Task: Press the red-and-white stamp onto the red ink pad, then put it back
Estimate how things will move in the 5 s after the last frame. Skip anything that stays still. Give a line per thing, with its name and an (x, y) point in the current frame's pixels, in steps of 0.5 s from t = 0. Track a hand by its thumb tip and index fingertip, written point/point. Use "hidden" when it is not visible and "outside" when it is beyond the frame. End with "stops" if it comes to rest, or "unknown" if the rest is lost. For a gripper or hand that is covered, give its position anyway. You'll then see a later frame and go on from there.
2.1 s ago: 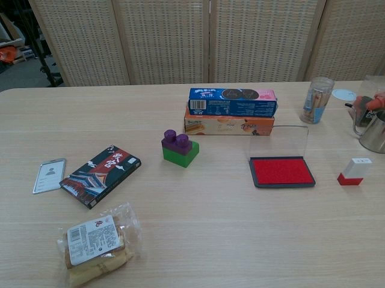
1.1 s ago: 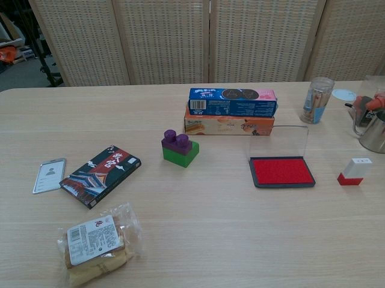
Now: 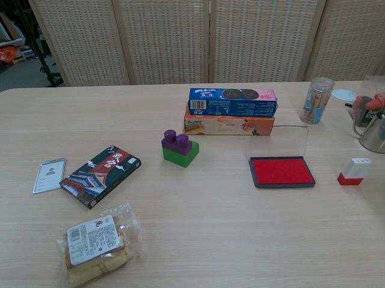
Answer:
red-and-white stamp: (354, 172) (354, 172) (354, 172) (354, 172) (354, 171) (352, 169) (341, 154) (301, 139) (272, 146) (276, 153) (280, 160)
grey robot hand: outside (372, 163)/(359, 145) (370, 164)/(357, 148) (365, 167)/(353, 152) (361, 168)/(352, 157) (355, 164)/(350, 158) (345, 149)/(339, 143) (304, 133)/(297, 127) (271, 142)/(265, 135) (274, 148)/(270, 142) (279, 156)/(274, 150)

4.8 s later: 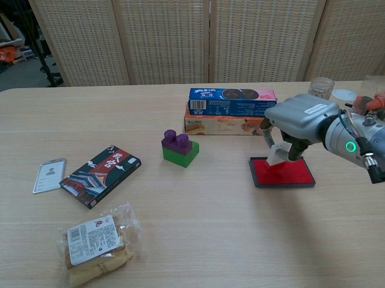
red-and-white stamp: (279, 157) (282, 164) (282, 166) (289, 161) (305, 135) (336, 145) (342, 159) (343, 162) stops
grey robot hand: (277, 152)/(273, 147) (281, 160)/(276, 154) (280, 162)/(276, 155) (288, 160)/(282, 152) (305, 132)/(299, 126) (337, 142)/(331, 136) (345, 156)/(339, 150) (346, 160)/(341, 154) (348, 162)/(342, 156) (351, 162)/(342, 153) (352, 159)/(338, 146)

